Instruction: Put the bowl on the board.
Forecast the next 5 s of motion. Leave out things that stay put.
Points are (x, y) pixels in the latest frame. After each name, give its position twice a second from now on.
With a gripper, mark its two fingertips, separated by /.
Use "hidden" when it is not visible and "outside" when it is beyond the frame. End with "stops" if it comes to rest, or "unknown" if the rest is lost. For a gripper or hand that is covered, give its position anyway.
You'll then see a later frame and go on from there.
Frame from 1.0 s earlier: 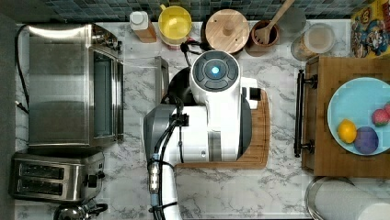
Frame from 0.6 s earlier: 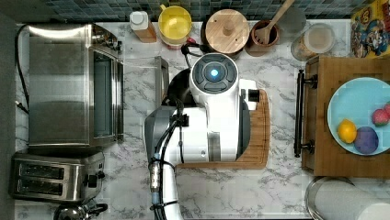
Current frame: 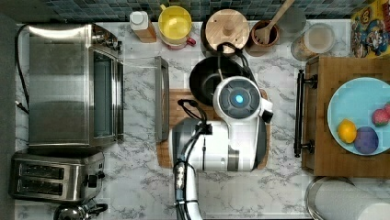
black bowl: (215, 81) (237, 114) (245, 126) (245, 125) stops
gripper: (231, 109)/(229, 104) (245, 142)/(245, 136) (249, 153)/(249, 149) (250, 144)/(250, 139) (249, 145)/(249, 140) (247, 159)/(248, 143) (248, 160)/(249, 144) (246, 159)/(247, 143) (248, 158)/(249, 143) stops

